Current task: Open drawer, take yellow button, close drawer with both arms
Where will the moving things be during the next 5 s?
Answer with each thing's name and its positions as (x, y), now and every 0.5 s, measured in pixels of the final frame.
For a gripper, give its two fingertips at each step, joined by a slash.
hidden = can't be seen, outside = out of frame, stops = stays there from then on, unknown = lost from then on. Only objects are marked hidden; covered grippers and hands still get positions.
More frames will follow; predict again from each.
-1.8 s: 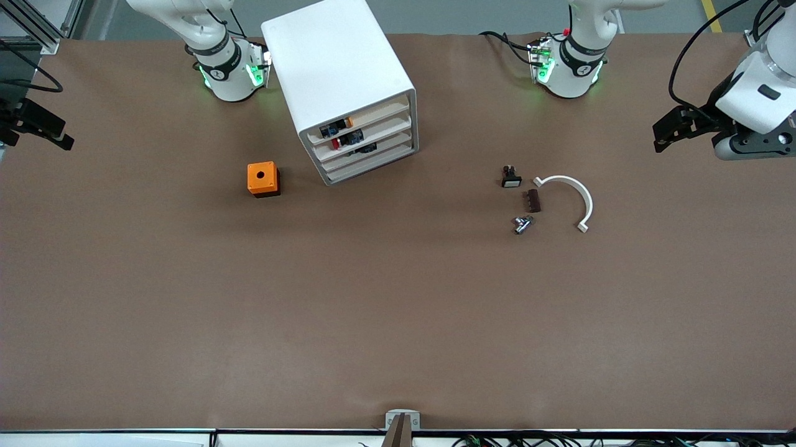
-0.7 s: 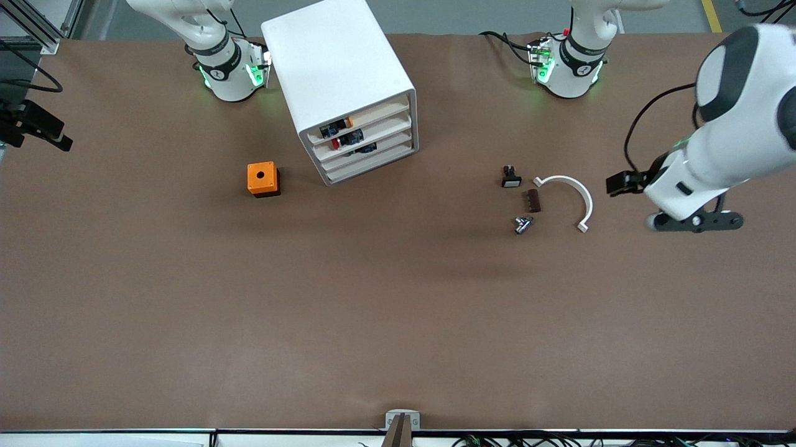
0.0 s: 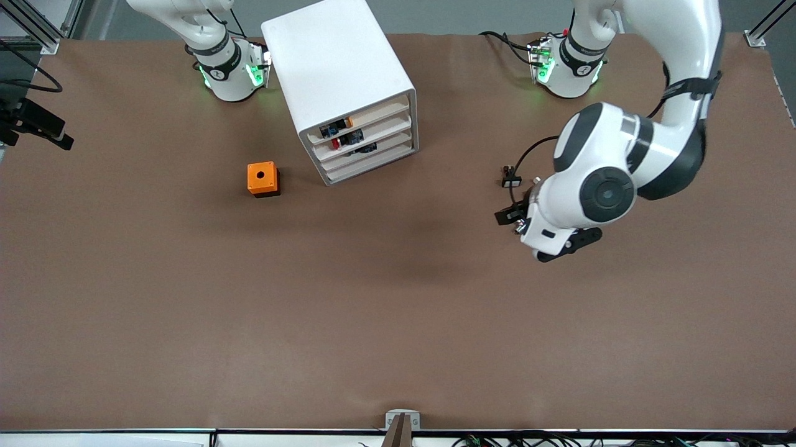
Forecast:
white drawer: (346, 91) (346, 91) (346, 91) (346, 91) (346, 91) (346, 91) (347, 94) (354, 110) (362, 128) (368, 143) (368, 143)
yellow button with black body: (337, 127) (337, 127) (337, 127) (337, 127) (337, 127) (337, 127) (338, 129) (344, 145) (350, 162) (356, 178) (356, 178)
robot's left gripper: (506, 214)/(543, 198) (451, 204)/(477, 177) (421, 183)/(426, 148) (401, 161)/(394, 131) (394, 136)/(388, 113) (385, 124)/(381, 110) (381, 119)/(380, 114) (405, 162)/(404, 158) (409, 177)/(406, 158) (452, 215)/(450, 183) (504, 228)/(509, 188)
robot's right gripper: (19, 141)/(70, 145) (25, 143)/(66, 147) (17, 141)/(68, 145) (17, 141)/(68, 145) (18, 140)/(69, 144) (18, 140)/(69, 144) (19, 140)/(69, 144) (28, 139)/(76, 148) (108, 136)/(147, 158) (206, 138)/(232, 172) (291, 155)/(307, 191)

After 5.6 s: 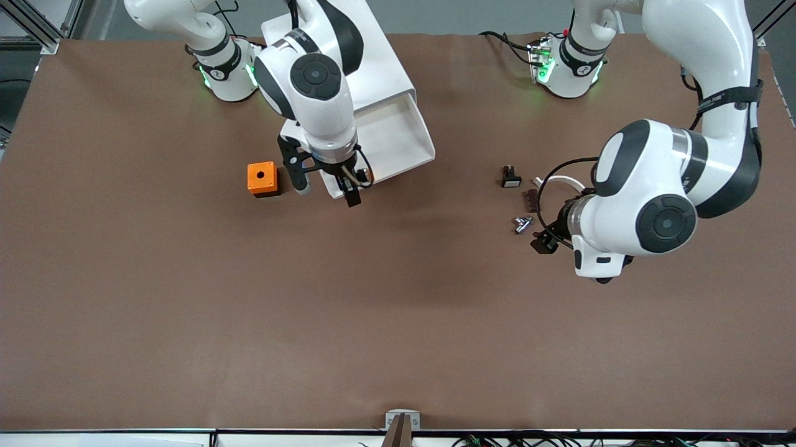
white drawer: (368, 143) (368, 143) (368, 143) (368, 143) (368, 143) (367, 140) (356, 114) (348, 96) stops
yellow button with black body: (356, 178) (356, 178) (352, 177) (294, 189) (215, 209) (155, 245) (150, 267) (161, 278) (165, 279) (170, 280) (173, 281)
robot's left gripper: (538, 236)/(567, 206) (533, 225)/(568, 200) (520, 224)/(555, 200) (485, 248)/(520, 229) (426, 233)/(463, 221) (391, 198)/(426, 187) (365, 159)/(398, 146) (355, 137)/(387, 124) (360, 147)/(392, 132) (424, 186)/(461, 169) (527, 217)/(564, 196)
robot's right gripper: (338, 167)/(351, 200) (346, 167)/(356, 192) (346, 173)/(352, 186) (296, 184)/(306, 198) (202, 207)/(217, 218) (137, 250)/(153, 254) (142, 271)/(157, 273) (153, 284)/(168, 284) (157, 284)/(172, 285) (145, 282)/(178, 284) (110, 266)/(148, 268)

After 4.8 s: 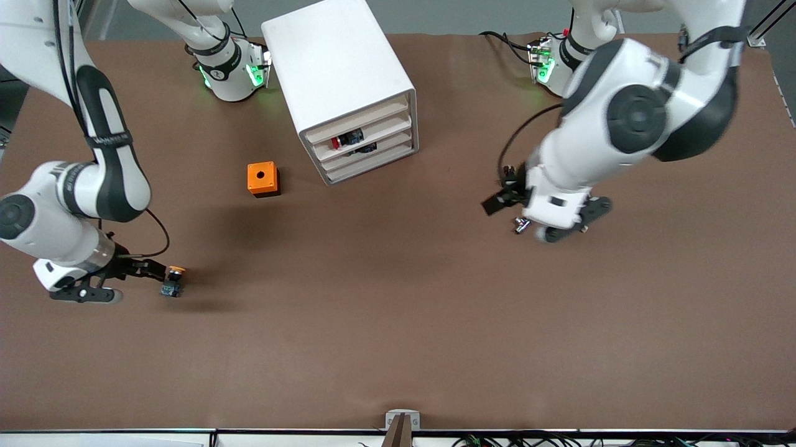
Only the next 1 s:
robot's left gripper: (490, 208)/(527, 188) (576, 218)/(617, 198) (648, 193)/(699, 182)
robot's right gripper: (124, 276)/(160, 278) (83, 241)/(125, 243) (68, 210)/(112, 214)

